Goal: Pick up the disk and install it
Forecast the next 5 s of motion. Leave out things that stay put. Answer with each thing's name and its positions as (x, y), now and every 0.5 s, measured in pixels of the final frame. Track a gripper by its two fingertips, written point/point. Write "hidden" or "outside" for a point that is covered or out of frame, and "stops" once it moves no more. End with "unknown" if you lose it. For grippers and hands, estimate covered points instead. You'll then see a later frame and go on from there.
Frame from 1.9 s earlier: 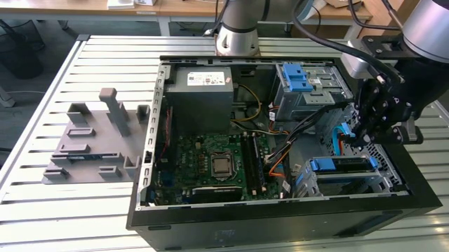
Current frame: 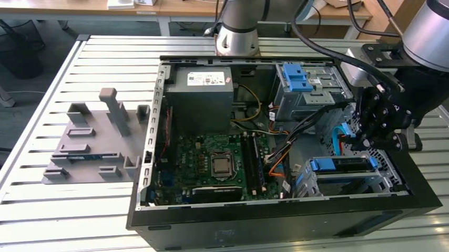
gripper: (359, 144)/(360, 148) (360, 149)/(362, 152) (359, 150)/(361, 153) (359, 153)/(361, 157) (359, 154)/(361, 157) (359, 154)/(360, 158) stops

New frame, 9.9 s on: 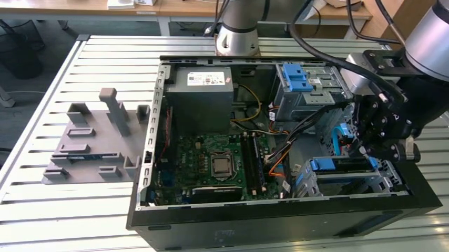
gripper: (355, 153)/(355, 154) (354, 153)/(355, 154) (356, 151)/(356, 152) (358, 149)/(358, 149) (357, 148)/(357, 148) (355, 148)/(356, 148) (357, 146)/(357, 146) (358, 143)/(359, 144) (358, 143)/(358, 143) stops

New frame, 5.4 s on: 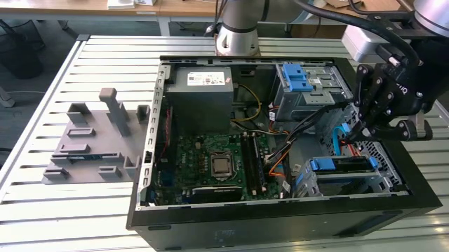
gripper: (357, 137)/(357, 137) (355, 136)/(355, 136) (355, 136)/(355, 136) (354, 135)/(356, 139) (353, 135)/(356, 140) (351, 132)/(355, 140) (349, 131)/(354, 139) (348, 132)/(352, 140) (347, 134)/(351, 141) (346, 135)/(350, 143) (347, 138)/(348, 142)

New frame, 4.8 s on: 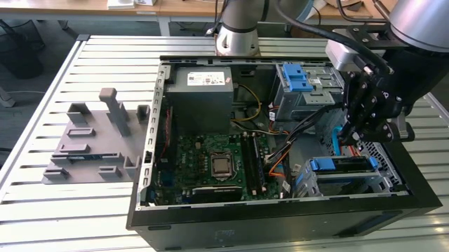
gripper: (347, 137)/(349, 142) (346, 139)/(348, 142) (346, 140)/(347, 143) (345, 141)/(346, 145) (345, 144)/(346, 147) (344, 146)/(345, 150) (344, 147)/(345, 150) (344, 150)/(345, 153) (345, 153)/(346, 156) stops

